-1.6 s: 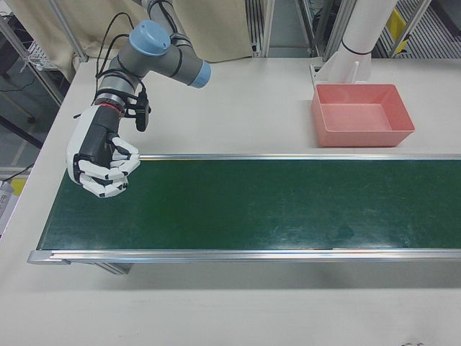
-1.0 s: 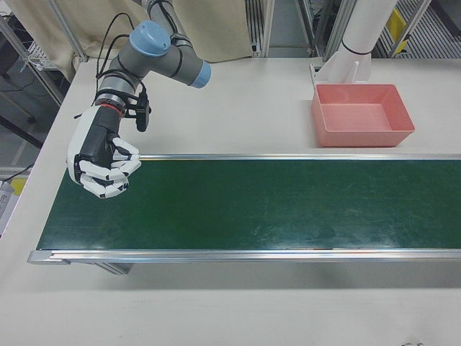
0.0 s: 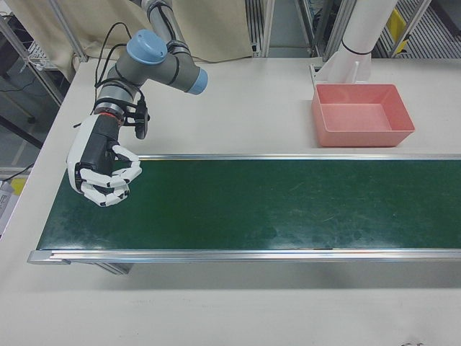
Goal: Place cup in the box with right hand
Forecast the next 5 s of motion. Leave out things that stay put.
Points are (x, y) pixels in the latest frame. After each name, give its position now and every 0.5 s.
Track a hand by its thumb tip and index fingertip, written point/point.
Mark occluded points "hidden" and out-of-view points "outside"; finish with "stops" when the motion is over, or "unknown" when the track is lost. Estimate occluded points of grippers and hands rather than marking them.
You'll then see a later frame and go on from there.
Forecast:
five-fingered robot hand: (136, 166)/(140, 170) (136, 170)/(140, 174) (137, 173)/(140, 177) (138, 178)/(142, 182) (139, 183)/(145, 187) (140, 185)/(146, 189) (141, 186)/(147, 191) (148, 183)/(149, 197) (162, 174)/(154, 209) (176, 164)/(158, 220) (186, 162)/(155, 237)

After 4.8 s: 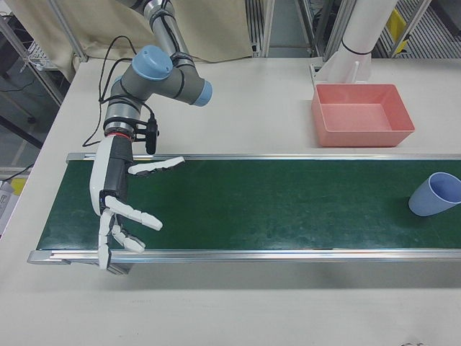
blue plastic cup: (436, 194) (415, 194) (391, 194) (368, 193) (343, 193) (316, 193) (286, 193) (255, 193) (241, 189) (241, 182) (263, 162)
five-fingered robot hand: (183, 159)/(161, 226) (191, 165)/(152, 246) (205, 164)/(174, 244) (219, 163)/(195, 241) (231, 162)/(215, 238) (236, 162)/(223, 236) (238, 162)/(228, 236) (241, 162)/(232, 235) (246, 161)/(242, 223) (252, 161)/(256, 201) (275, 147)/(286, 172)

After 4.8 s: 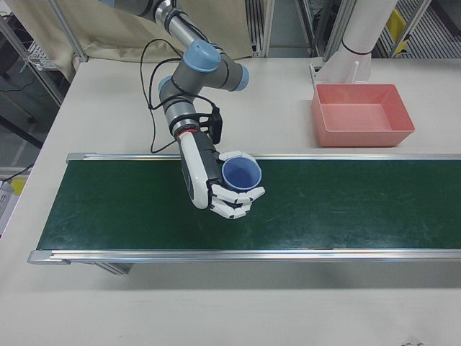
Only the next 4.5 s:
blue plastic cup: (241, 178) (288, 144) (336, 110) (381, 79) (368, 97) (356, 114) (347, 120) (340, 123) (333, 125) (333, 125)
five-fingered robot hand: (255, 161)/(264, 190) (298, 129)/(311, 152) (341, 98)/(359, 115) (383, 66)/(404, 80) (384, 54)/(407, 83) (386, 42)/(409, 86) (365, 65)/(389, 102) (336, 98)/(362, 123) (306, 129)/(329, 145) (233, 141)/(202, 190)

